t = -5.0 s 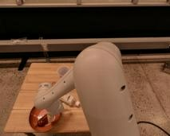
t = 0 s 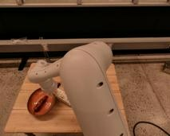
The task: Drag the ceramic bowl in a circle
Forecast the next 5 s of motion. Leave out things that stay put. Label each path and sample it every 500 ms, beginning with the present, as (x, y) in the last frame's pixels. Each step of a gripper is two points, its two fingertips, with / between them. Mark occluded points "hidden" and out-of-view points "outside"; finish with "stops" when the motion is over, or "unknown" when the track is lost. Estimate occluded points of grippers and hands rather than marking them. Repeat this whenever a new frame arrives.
orange ceramic bowl: (41, 102) (42, 100) (43, 99) (44, 97) (44, 96) (45, 94) (46, 93) (47, 91) (47, 90) (48, 88) (48, 87)
dark wrapped snack bar: (41, 103) (42, 102) (42, 101) (43, 99) (44, 98) (44, 96) (45, 95) (46, 93) (46, 92) (47, 90) (46, 89)
white plastic bottle: (64, 97) (64, 97) (65, 97) (65, 97) (66, 96) (67, 96) (67, 96) (68, 96) stops
robot's right gripper: (52, 94)/(53, 94) (54, 93)/(55, 92) (52, 92)/(53, 92) (53, 92)/(54, 92) (53, 91)/(54, 90) (56, 88)/(57, 88) (58, 85)/(59, 85) (55, 85)/(60, 84) (54, 84)/(61, 82) (55, 84)/(61, 82) (58, 83)/(60, 82)

